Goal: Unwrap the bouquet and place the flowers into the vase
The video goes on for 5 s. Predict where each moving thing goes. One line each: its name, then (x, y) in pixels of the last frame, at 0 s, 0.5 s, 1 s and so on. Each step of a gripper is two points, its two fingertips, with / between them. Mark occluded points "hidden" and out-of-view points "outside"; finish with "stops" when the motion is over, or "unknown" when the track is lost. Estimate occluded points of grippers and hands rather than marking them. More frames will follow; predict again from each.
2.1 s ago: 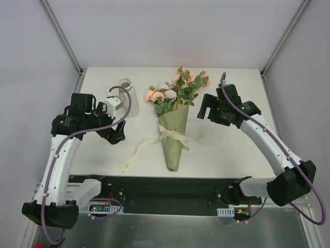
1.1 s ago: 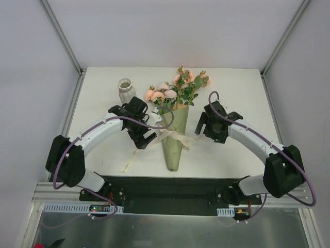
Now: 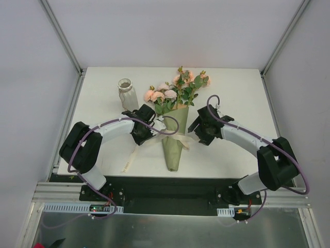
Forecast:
cream ribbon: (164, 138) (163, 138) (162, 138) (166, 137) (171, 136) (174, 135) stops
robot's left gripper: (141, 143)/(141, 144) (141, 143)/(142, 143) (140, 139)/(140, 139) (110, 121)/(111, 121) (89, 118)/(92, 120) (78, 111)/(97, 121) (94, 126)/(111, 134) (95, 131)/(112, 139) stops
robot's right gripper: (189, 132)/(200, 141) (190, 138)/(195, 142) (194, 137)/(194, 137) (226, 119)/(226, 119) (254, 118)/(255, 119) (213, 115)/(234, 117) (171, 169)/(178, 151) (166, 170)/(171, 153) (166, 165)/(173, 148) (168, 166)/(174, 149) (172, 168)/(178, 151)

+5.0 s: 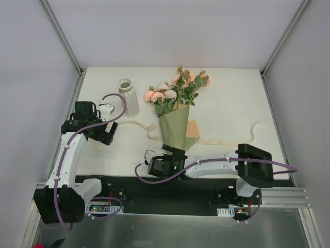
green and orange wrapping paper: (177, 136) (177, 134) (176, 132) (175, 131) (174, 131) (169, 131) (172, 134) (182, 139) stops
robot's left gripper: (94, 132)/(112, 140) (93, 131)/(111, 139) (93, 131)/(111, 139) (93, 131)/(111, 139) (93, 131)/(110, 139) (92, 130)/(109, 139) (91, 127)/(109, 137) (90, 126)/(108, 135) (94, 128)/(111, 137) (139, 114)/(151, 127) (148, 112)/(160, 123)
robot's right gripper: (172, 168)/(178, 151) (171, 158)/(177, 143) (169, 148)/(181, 134) (167, 163)/(175, 147) (165, 153)/(174, 138) (172, 139)/(190, 130) (167, 148)/(187, 144) (178, 128)/(201, 129) (166, 132)/(184, 127) (180, 131)/(197, 125) (191, 136)/(207, 128)

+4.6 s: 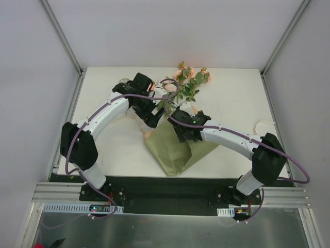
green and orange wrapping paper: (184, 141) (184, 141) (185, 141) (187, 136) (191, 137) (194, 139) stops
robot's left gripper: (145, 114)/(156, 126) (150, 111)/(161, 122) (151, 112)/(163, 122) (159, 114)/(170, 125) (161, 120)/(171, 130) (163, 122)/(172, 132) (168, 124)/(170, 126) (171, 119)/(172, 120) (170, 121)/(175, 129) (162, 121)/(170, 129) (166, 122)/(170, 126)
robot's right gripper: (186, 136)/(204, 129) (189, 139)/(205, 130) (194, 141)/(209, 133) (211, 130)/(230, 137) (218, 146)/(235, 157) (217, 139)/(233, 150) (223, 125)/(240, 136) (233, 112)/(253, 123) (235, 109)/(256, 118) (226, 116)/(247, 123) (223, 117)/(244, 123)

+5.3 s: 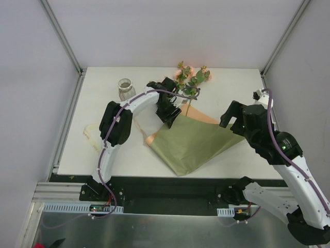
green and orange wrapping paper: (194, 139) (195, 140) (196, 140) (202, 144) (203, 145) (203, 151) stops
robot's left gripper: (165, 122)/(170, 127) (168, 125)/(169, 125) (172, 117)/(173, 118) (183, 141)/(183, 142) (176, 164)/(175, 166) (170, 127)/(172, 148) (158, 116)/(168, 132) (159, 145)/(166, 161) (138, 145)/(146, 161) (120, 135)/(133, 149) (94, 122)/(113, 133)
robot's right gripper: (223, 117)/(243, 123) (221, 116)/(242, 123) (222, 111)/(243, 118) (229, 99)/(248, 107) (198, 131)/(212, 133) (196, 169)/(208, 165) (195, 164)/(210, 158) (194, 119)/(206, 119) (185, 108)/(194, 108) (187, 112)/(194, 112) (189, 111)/(190, 111)

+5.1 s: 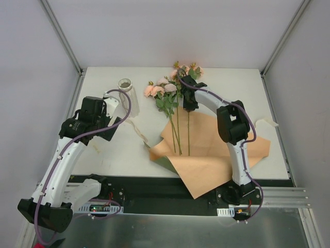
peach rose stem: (191, 100) (174, 61) (148, 32) (134, 22) (121, 15) (117, 27) (110, 50) (107, 51) (112, 51) stops
robot's left gripper: (90, 121)/(109, 132) (84, 121)/(104, 132) (52, 115)/(76, 115) (61, 116)/(82, 116) (61, 116)/(82, 117) (61, 116)/(83, 117) (63, 116)/(84, 117) (64, 116)/(85, 117) stops
robot's right gripper: (189, 111)/(190, 111) (190, 90)/(191, 90) (150, 52)/(150, 52) (118, 31)/(119, 30) (121, 28)/(121, 28) (120, 49)/(120, 49) (121, 81)/(133, 73) (162, 61)/(177, 58) (177, 98)/(186, 96) (175, 103)/(181, 102) (177, 98)/(180, 98)

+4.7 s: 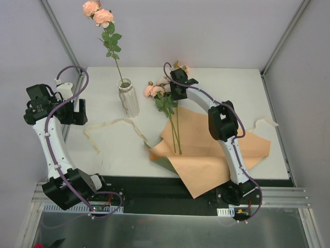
peach rose stem with bud: (178, 99) (179, 100) (178, 93) (169, 52) (142, 33) (124, 14) (123, 20) (127, 34) (131, 49) (134, 62) (129, 69)
robot's right gripper: (175, 99)/(180, 98) (177, 100)/(180, 100) (180, 95)/(180, 95) (174, 46)/(175, 46) (136, 43)/(136, 43) (124, 15)/(125, 14) (121, 22)/(121, 21) (121, 47)/(121, 46) (130, 75)/(142, 68) (168, 93)/(175, 91) (168, 119)/(174, 116)

